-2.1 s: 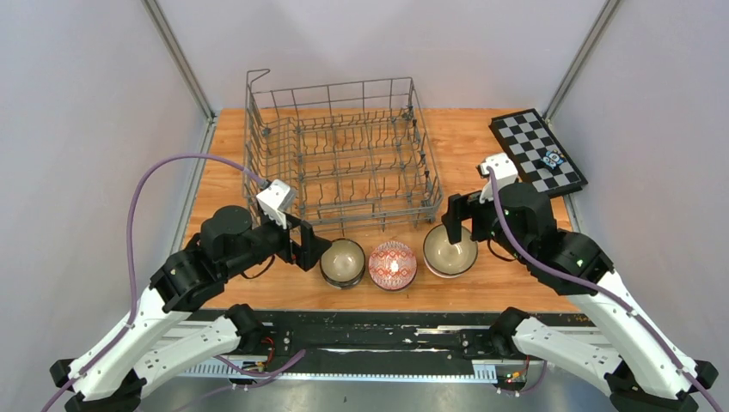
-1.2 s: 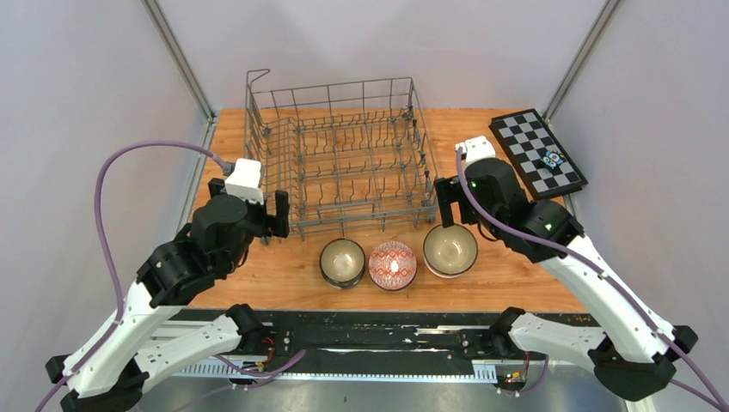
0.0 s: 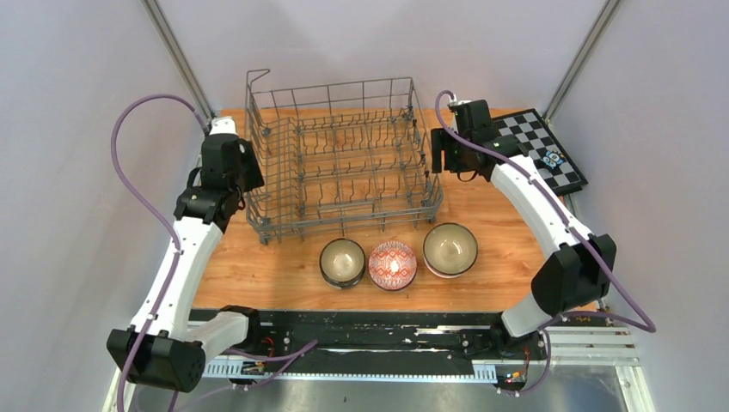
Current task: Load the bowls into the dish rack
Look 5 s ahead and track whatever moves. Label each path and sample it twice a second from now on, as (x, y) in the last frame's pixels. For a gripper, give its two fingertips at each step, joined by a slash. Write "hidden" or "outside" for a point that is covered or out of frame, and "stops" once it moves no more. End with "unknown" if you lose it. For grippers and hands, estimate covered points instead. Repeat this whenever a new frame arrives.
grey wire dish rack: (343, 159) (343, 159) (345, 158) (361, 157) (380, 155) (386, 154) stops
robot's left gripper: (234, 176)/(254, 171) (243, 173)/(255, 170) (251, 172)/(252, 172) (273, 171)/(274, 171) (296, 171)/(296, 170) (304, 168)/(305, 168) (301, 174)/(317, 174) (270, 167)/(303, 169) (276, 187)/(310, 195) (287, 208)/(317, 218) (284, 213)/(314, 224)
robot's right gripper: (433, 166)/(459, 165) (424, 165)/(441, 164) (434, 159)/(434, 159) (452, 157)/(452, 157) (473, 157)/(473, 157) (479, 153)/(479, 153) (478, 146)/(485, 148) (481, 147)/(502, 151) (469, 208)/(494, 208) (463, 237)/(485, 237) (464, 236)/(478, 236)

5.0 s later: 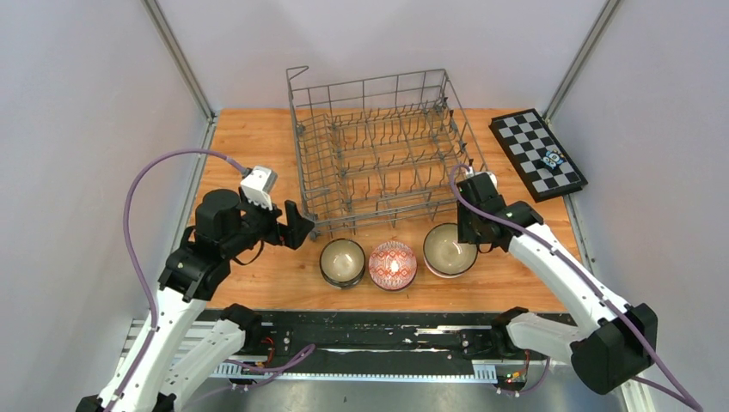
brown bowl with beige interior: (450, 249) (450, 249) (450, 244) (462, 226) (476, 189) (479, 154) (479, 128) (467, 129) (460, 140) (461, 144) (456, 151)
robot's right gripper: (464, 236)/(479, 236) (469, 242)/(476, 242) (474, 242)/(475, 242) (487, 224)/(488, 224) (512, 182)/(513, 181) (508, 131)/(509, 131) (493, 106)/(493, 105) (467, 113)/(468, 112) (461, 122)/(461, 121) (461, 127)/(461, 127) (455, 135)/(456, 133)

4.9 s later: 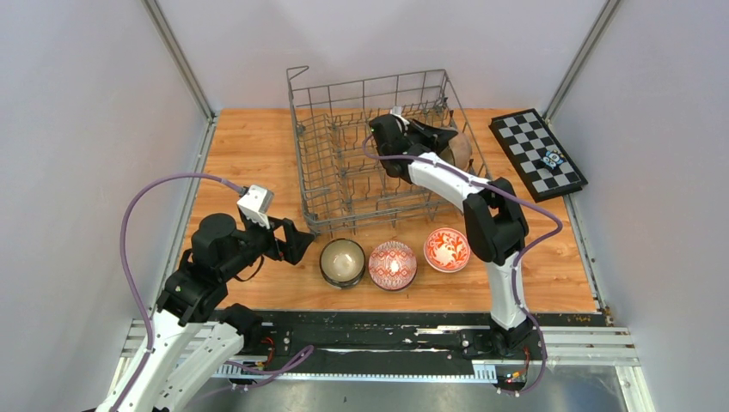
brown bowl with beige interior: (457, 150) (453, 155) (453, 154) (453, 146) (461, 142) (460, 143) (457, 146) (454, 149) (448, 154) (446, 157) (437, 166)
robot's right gripper: (455, 134)/(456, 133) (452, 146)/(454, 139) (455, 143)/(456, 139) (456, 132)/(458, 129) (467, 130)/(468, 127) (466, 128)/(467, 125) (462, 131)/(464, 129) (457, 135)/(458, 132) (447, 147)/(450, 137) (443, 151)/(450, 138) (438, 162)/(450, 149)

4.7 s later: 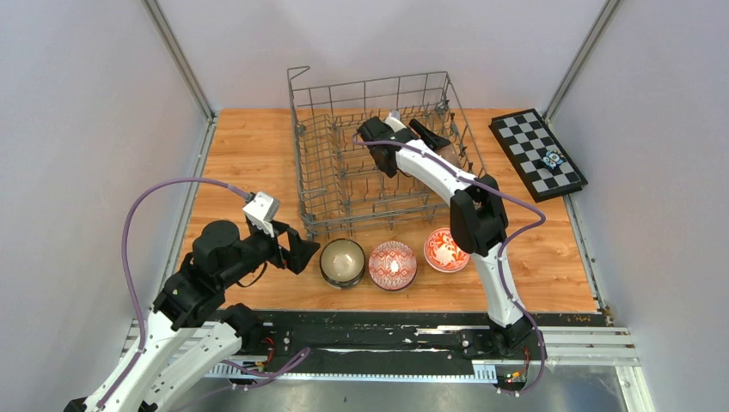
robot's right gripper: (440, 156)/(450, 142) (438, 163)/(452, 150) (440, 160)/(457, 149) (439, 162)/(458, 152) (438, 157)/(460, 147) (443, 167)/(467, 159) (455, 197)/(479, 191) (464, 230)/(484, 228) (460, 248)/(473, 248) stops

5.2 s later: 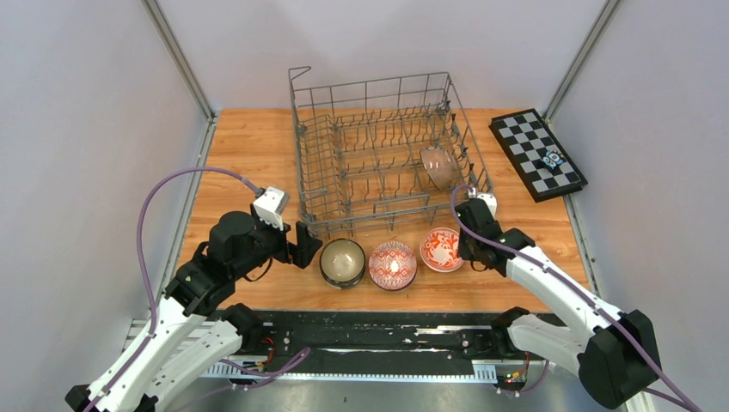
orange and white floral bowl: (443, 249) (445, 253) (449, 243) (425, 251) (400, 258) (384, 263) (379, 265) (376, 263) (374, 258) (372, 253) (371, 251)
robot's left gripper: (292, 228)/(322, 241) (295, 229)/(324, 243) (305, 234)/(330, 248) (320, 243)/(343, 257) (339, 254)/(364, 266) (350, 255)/(371, 261) (360, 257)/(367, 259) (362, 258)/(363, 258) (363, 255)/(363, 255) (366, 246)/(366, 246) (363, 242)/(363, 243)
robot's right gripper: (465, 250)/(465, 250) (468, 249)/(468, 249) (471, 239)/(471, 239) (453, 234)/(453, 234) (418, 244)/(418, 244) (401, 246)/(401, 246) (399, 246)/(399, 246) (395, 248)/(396, 247) (388, 253)/(416, 237) (378, 263)/(407, 246) (368, 261)/(393, 246)

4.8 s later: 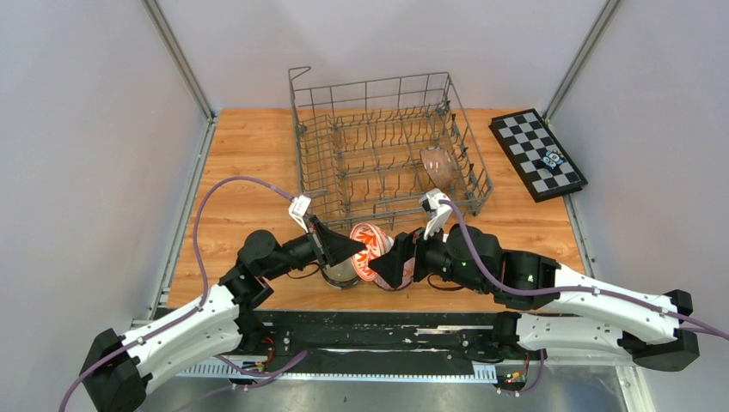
orange and white floral bowl: (371, 252) (370, 250) (370, 250) (369, 249) (369, 243) (378, 221) (403, 180) (412, 158) (412, 148) (406, 154) (403, 163)
robot's left gripper: (364, 243)/(364, 243) (362, 241)/(362, 241) (362, 240)/(362, 241) (361, 238)/(362, 239) (357, 237)/(363, 242) (342, 218)/(358, 227) (308, 209)/(336, 221) (285, 216)/(316, 234) stops
robot's right gripper: (370, 262)/(396, 246) (365, 262)/(387, 248) (364, 263)/(384, 249) (366, 260)/(384, 248) (366, 256)/(385, 242) (370, 236)/(392, 222) (394, 192)/(419, 183) (403, 173)/(428, 164) (401, 161)/(425, 152) (396, 160)/(417, 151) (393, 169)/(413, 158)

